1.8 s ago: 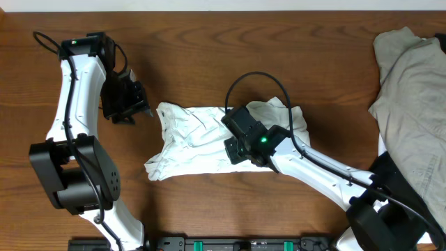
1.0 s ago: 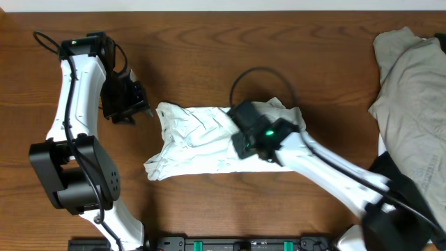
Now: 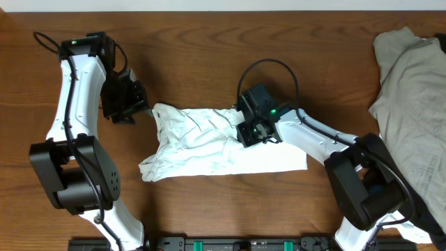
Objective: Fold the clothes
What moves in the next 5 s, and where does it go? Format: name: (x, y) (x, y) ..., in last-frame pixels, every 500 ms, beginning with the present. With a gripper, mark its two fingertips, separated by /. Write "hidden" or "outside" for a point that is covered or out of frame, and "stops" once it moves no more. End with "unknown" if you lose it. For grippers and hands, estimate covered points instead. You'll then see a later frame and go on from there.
white garment: (226, 141) (226, 141) (226, 141) (226, 141) (226, 141) (229, 140) (229, 140) (229, 140) (229, 140) (219, 138) (203, 135)
robot's left gripper: (136, 121)/(152, 115) (147, 118)/(162, 111) (232, 106)/(246, 109) (251, 122)/(264, 124) (251, 129)/(265, 130) (251, 129)/(265, 130) (244, 131)/(257, 131) (170, 104)/(193, 99) (142, 135)/(166, 124) (160, 150)/(181, 140) (173, 147)/(174, 147)
robot's right gripper: (239, 138)/(250, 134) (266, 109)/(281, 105) (284, 122)/(289, 121) (291, 118)/(291, 118) (288, 125)/(288, 125) (298, 121)/(300, 121) (300, 121)/(303, 121) (317, 111)/(329, 111) (315, 122)/(328, 122) stops

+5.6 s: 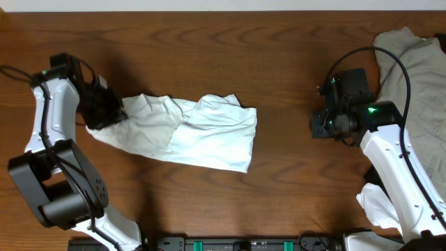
white garment: (183, 131) (208, 130) (214, 132) (215, 132) (215, 132) (215, 132) (215, 132) (220, 130) (229, 127) stops
robot's left gripper: (126, 117)/(126, 116) (198, 109)/(199, 109) (230, 123)/(233, 124) (222, 119)/(224, 120) (244, 137)/(257, 140) (188, 119)/(203, 119) (147, 113)/(165, 106) (146, 113)/(164, 105) (151, 111)/(170, 104) (171, 124)/(189, 119) (185, 129)/(203, 125)
robot's right gripper: (312, 124)/(326, 124) (312, 125)/(326, 125) (312, 127)/(326, 127) (312, 128)/(326, 128) (312, 127)/(326, 127) (286, 123)/(300, 120) (227, 130)/(240, 120) (237, 123)/(251, 121) (236, 119)/(255, 118) (233, 106)/(251, 102) (241, 111)/(247, 109)

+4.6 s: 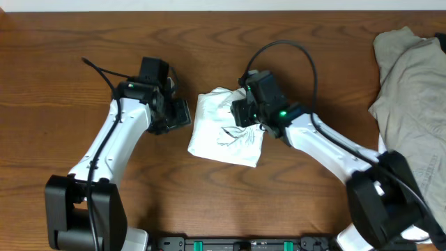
white garment: (229, 127) (229, 127) (230, 127) (230, 128) (228, 129) (227, 129) (227, 132) (226, 138) (225, 143) (216, 147) (210, 148)
robot's left gripper: (174, 124)/(191, 119) (188, 131)/(206, 128) (188, 137)/(206, 134) (188, 141)/(206, 138) (176, 140)/(194, 136) (183, 99)/(201, 97) (201, 98)/(218, 96) (199, 134)/(203, 134) (197, 157)/(198, 157) (181, 145)/(188, 143) (170, 142)/(179, 140)
robot's right gripper: (232, 109)/(249, 104) (241, 110)/(248, 109) (251, 113)/(265, 113) (268, 109)/(286, 111) (277, 105)/(297, 106) (250, 139)/(266, 135) (235, 156)/(251, 151) (239, 140)/(260, 134) (256, 127)/(280, 123) (250, 124)/(274, 117) (231, 157)/(252, 148)

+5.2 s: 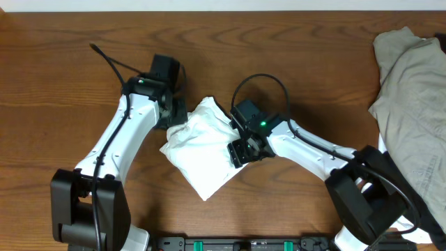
white garment: (209, 148) (216, 145) (221, 143) (222, 143) (222, 143) (207, 133) (158, 109) (110, 99) (93, 100) stops
robot's left gripper: (168, 119)/(179, 117) (177, 121)/(199, 121) (188, 129)/(208, 128) (193, 132)/(214, 129) (199, 132)/(216, 129) (205, 130)/(206, 130) (125, 91)/(126, 90) (73, 88)/(75, 88) (41, 92)/(75, 89) (53, 77)/(83, 63) (105, 98)/(130, 86)
robot's right gripper: (232, 161)/(253, 154) (235, 150)/(258, 143) (246, 131)/(269, 125) (248, 133)/(271, 126) (247, 134)/(270, 127) (252, 141)/(274, 134) (284, 130)/(313, 125) (287, 136)/(316, 131) stops

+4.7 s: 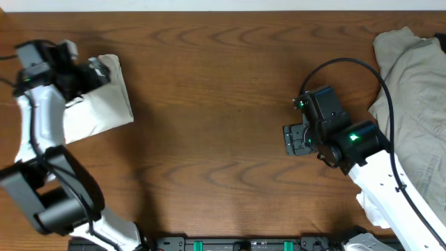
white garment: (93, 100) (91, 102) (91, 120) stops
robot's left gripper: (82, 82)/(109, 70) (107, 109)/(132, 96) (105, 132)/(127, 113) (99, 122)/(122, 104) (137, 87)/(170, 86) (147, 97)/(182, 99) (129, 119)/(171, 127) (131, 145)/(171, 152) stops
robot's right gripper: (287, 136)/(316, 131) (287, 136)/(316, 132) (286, 137)/(316, 132) (280, 132)/(317, 126) (294, 98)/(331, 98) (310, 110)/(348, 112) (333, 148)/(374, 151) (335, 180)/(375, 182) (338, 181)/(378, 184) (340, 153)/(381, 155) (324, 139)/(361, 140)

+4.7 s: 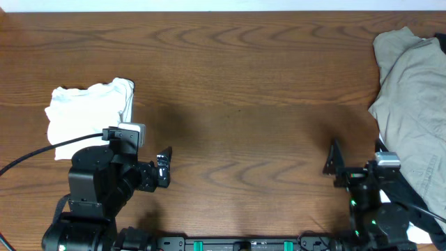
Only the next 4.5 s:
robot's left gripper: (131, 145)/(171, 152) (131, 145)/(171, 152) (131, 145)/(171, 152) (131, 145)/(171, 152) (131, 145)/(171, 152) (122, 152)/(164, 160) (116, 168)/(155, 169) (120, 144)/(158, 144) stops
robot's right gripper: (335, 139)/(375, 140) (322, 140)/(359, 139) stops

